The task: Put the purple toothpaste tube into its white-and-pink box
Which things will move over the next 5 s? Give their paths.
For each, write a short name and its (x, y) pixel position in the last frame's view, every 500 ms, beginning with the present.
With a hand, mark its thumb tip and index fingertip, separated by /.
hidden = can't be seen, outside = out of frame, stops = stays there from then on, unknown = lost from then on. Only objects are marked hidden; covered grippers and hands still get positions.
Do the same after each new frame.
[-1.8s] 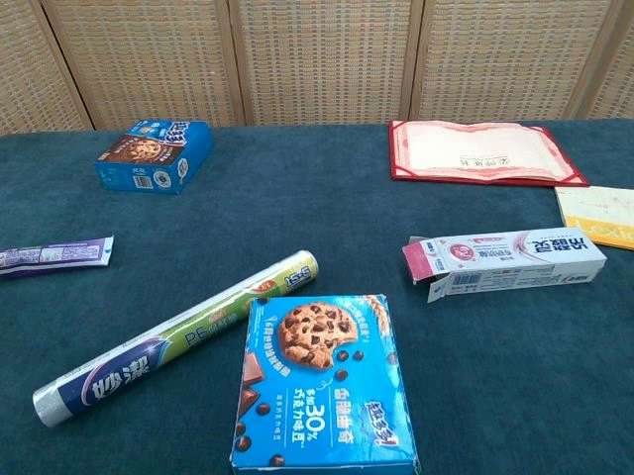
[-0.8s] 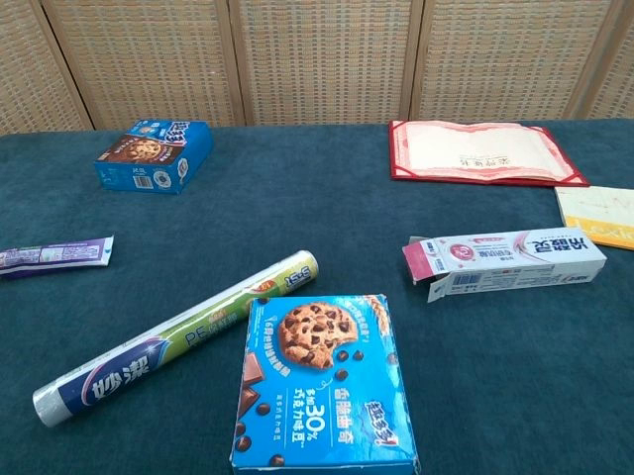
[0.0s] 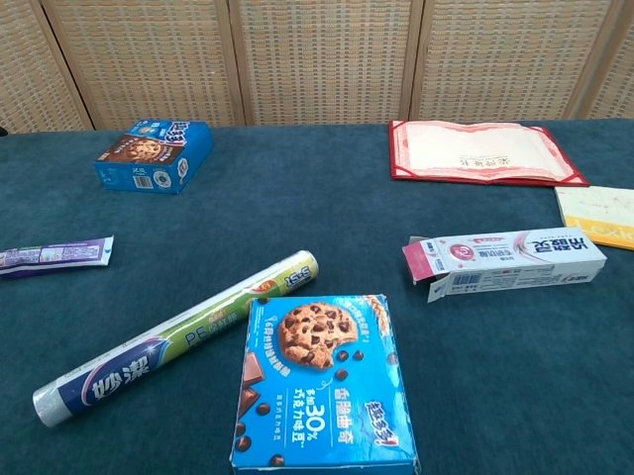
purple toothpaste tube: (32, 258) (32, 258) (32, 258) (32, 258) (36, 260) (40, 261) (43, 227) (52, 181) (54, 147) (54, 135) (50, 136)
left robot hand: (0, 203)/(6, 134) (0, 249)/(25, 190) (6, 266)/(29, 220) (14, 276)/(34, 238) (23, 280)/(33, 248) (29, 278)/(30, 252) (35, 246)/(31, 220) (45, 200)/(38, 172) (48, 167)/(41, 136) (46, 154)/(37, 123) (43, 154)/(34, 123)
right robot hand: outside outside outside outside outside outside outside outside outside (632, 265)/(574, 170) (580, 287)/(522, 191)

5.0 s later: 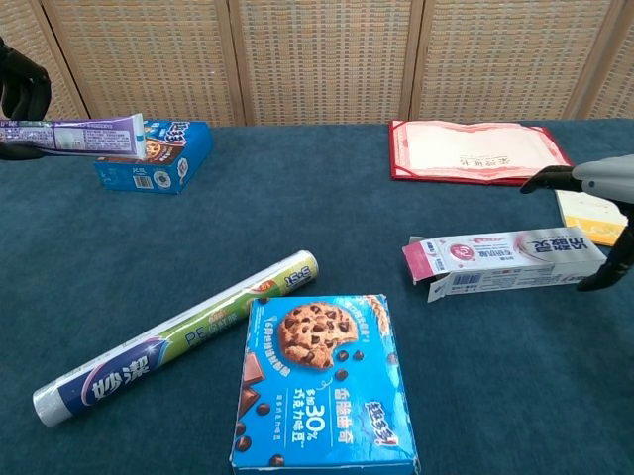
purple toothpaste tube: (50, 136) (52, 144) (54, 148) (55, 144) (63, 134) (81, 129) (119, 120) (149, 116) (164, 116) (178, 115) (194, 122)
white-and-pink toothpaste box: (508, 261) (508, 261) (510, 266) (509, 263) (490, 232) (472, 203) (453, 190) (436, 181) (418, 179) (408, 182) (401, 183)
left robot hand: (43, 154)/(34, 123) (46, 161)/(39, 130) (48, 166)/(41, 135) (50, 162)/(42, 131) (57, 151)/(49, 119) (73, 146)/(65, 112) (109, 136)/(102, 101) (137, 130)/(133, 95) (154, 129)/(150, 94) (169, 128)/(164, 92) (186, 134)/(181, 98)
right robot hand: (580, 287)/(522, 191) (551, 296)/(500, 206) (527, 301)/(492, 227) (509, 289)/(496, 235) (487, 258)/(483, 203) (470, 233)/(470, 174) (453, 223)/(456, 163) (437, 213)/(441, 152) (420, 211)/(426, 148) (410, 213)/(416, 150) (403, 215)/(410, 151)

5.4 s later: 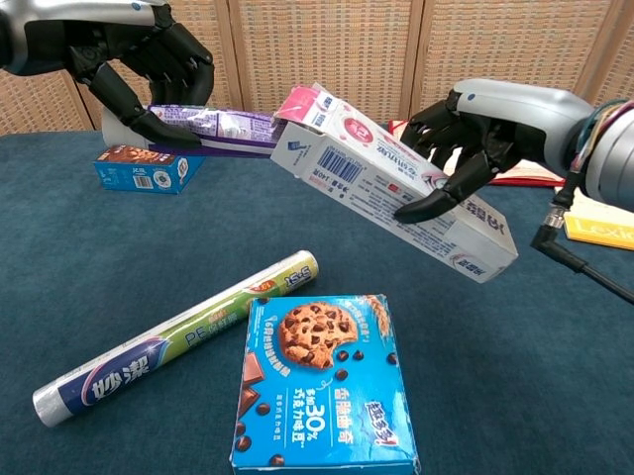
purple toothpaste tube: (208, 131) (227, 129) (240, 127) (239, 119) (226, 110) (211, 120) (194, 119) (201, 109) (221, 101) (237, 106) (241, 103)
white-and-pink toothpaste box: (394, 184) (390, 182) (387, 175) (391, 170) (391, 173) (392, 177) (393, 179) (395, 181) (393, 182) (389, 178) (388, 172)
left robot hand: (199, 142)/(196, 106) (217, 141)/(215, 104) (232, 144)/(230, 105) (234, 136)/(232, 97) (222, 125)/(217, 86) (206, 134)/(208, 95) (189, 133)/(199, 94) (198, 122)/(209, 83) (218, 113)/(224, 74) (232, 121)/(238, 81) (241, 119)/(248, 77)

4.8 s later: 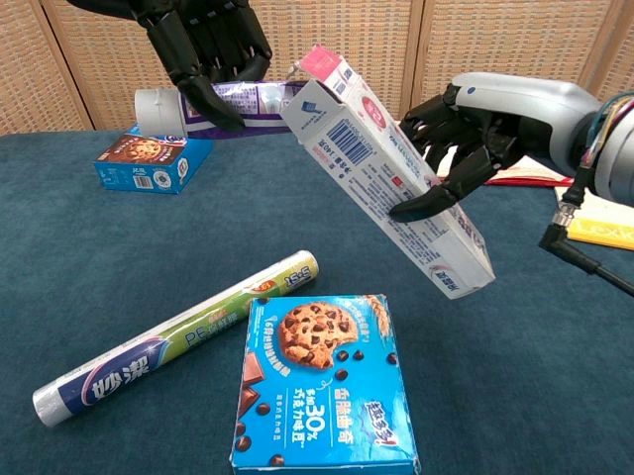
purple toothpaste tube: (246, 108) (235, 95) (239, 93) (249, 104) (262, 96) (271, 93) (280, 96) hidden hidden hidden hidden
white-and-pink toothpaste box: (387, 174) (389, 168) (384, 170) (378, 173) (376, 169) (371, 165) (370, 163) (375, 162) (430, 179) (535, 219) (591, 281)
left robot hand: (242, 126)/(250, 83) (240, 108)/(245, 67) (242, 104)/(246, 65) (257, 113)/(260, 74) (268, 102)/(268, 63) (268, 94)/(278, 58) (267, 96)/(286, 61) (275, 95)/(326, 50) outside (95, 44)/(155, 20) (31, 154)/(89, 118)
right robot hand: (391, 214)/(401, 143) (393, 207)/(404, 139) (388, 210)/(399, 140) (383, 212)/(394, 142) (380, 205)/(393, 135) (375, 204)/(388, 132) (375, 204)/(386, 132) (380, 200)/(392, 128) (433, 213)/(441, 146) (538, 253)/(532, 186) (603, 316)/(586, 250)

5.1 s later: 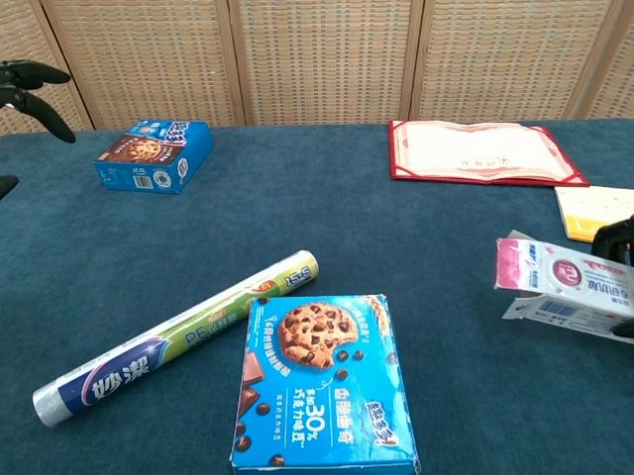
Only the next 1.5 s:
white-and-pink toothpaste box: (600, 294) (590, 326) (586, 320) (586, 320)
left robot hand: (16, 180)/(73, 141) (0, 201)/(39, 152) (0, 198)/(23, 144) outside
right robot hand: (614, 330)/(595, 263) (618, 354)/(584, 266) (622, 318)/(587, 205) (632, 282)/(612, 178)

